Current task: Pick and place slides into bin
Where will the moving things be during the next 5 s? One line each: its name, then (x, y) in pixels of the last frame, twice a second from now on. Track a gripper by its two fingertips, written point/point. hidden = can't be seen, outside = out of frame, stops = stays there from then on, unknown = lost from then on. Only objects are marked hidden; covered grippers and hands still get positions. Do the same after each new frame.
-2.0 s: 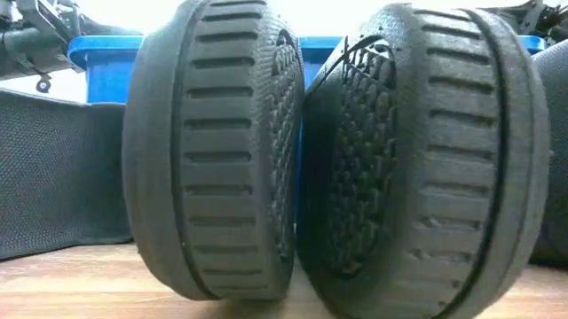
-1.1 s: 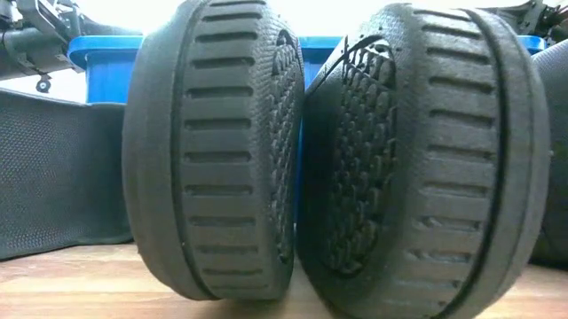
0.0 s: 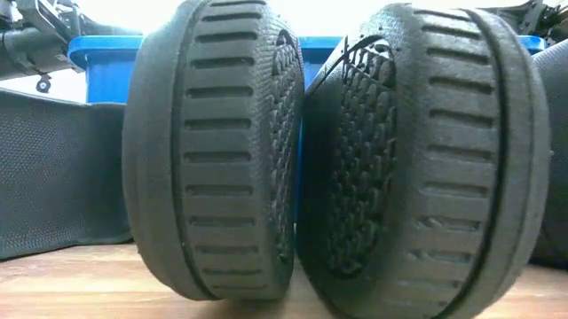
left gripper: (146, 35)/(142, 32) (146, 35)/(142, 32) (146, 35)/(142, 32) (146, 35)/(142, 32) (146, 35)/(142, 32) (130, 37)/(129, 21) (113, 39)/(117, 10) (100, 41)/(107, 3) (102, 40)/(112, 9) (105, 39)/(117, 14) (106, 39)/(121, 19)
right gripper: (457, 18)/(461, 11) (457, 18)/(461, 11) (457, 18)/(461, 11) (453, 16)/(457, 9) (501, 40)/(513, 28) outside outside outside outside outside outside

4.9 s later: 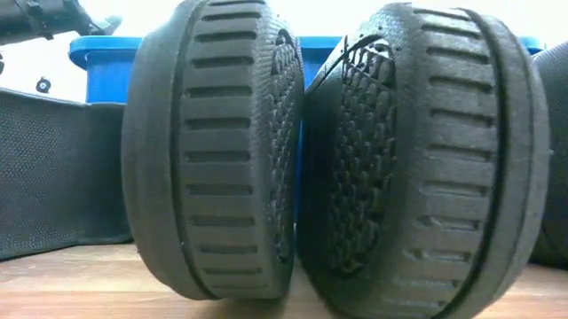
right gripper: outside outside outside (516, 36)/(555, 33) (503, 79)/(537, 70) (486, 95)/(537, 86) (484, 106)/(537, 97) (501, 102)/(528, 97) (506, 97)/(531, 93) outside outside

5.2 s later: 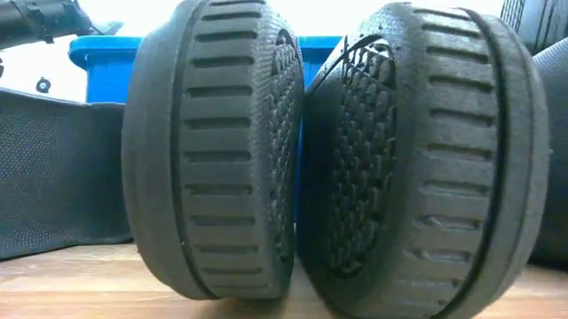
black slide sandal: (538, 22) hidden hidden hidden hidden (312, 1) hidden hidden hidden hidden hidden

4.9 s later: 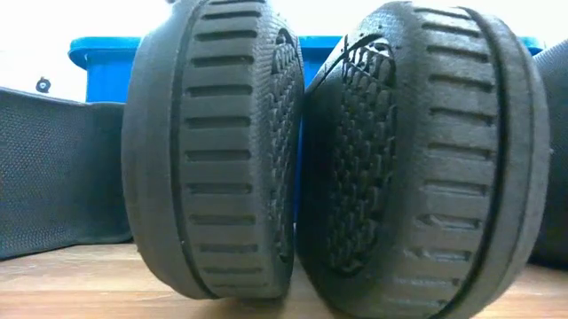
black slide sandal: hidden hidden hidden hidden hidden hidden hidden hidden (314, 4) (357, 21) hidden

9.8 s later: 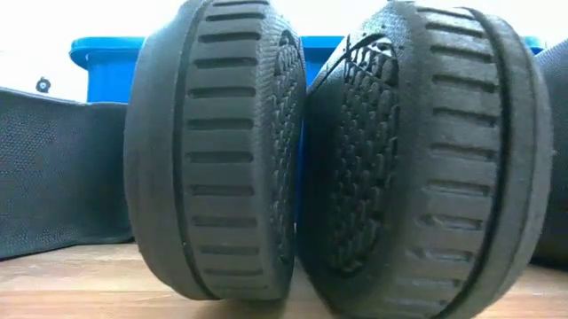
right gripper: outside outside outside outside outside outside outside outside outside (376, 54)/(462, 54) (390, 75)/(497, 75)

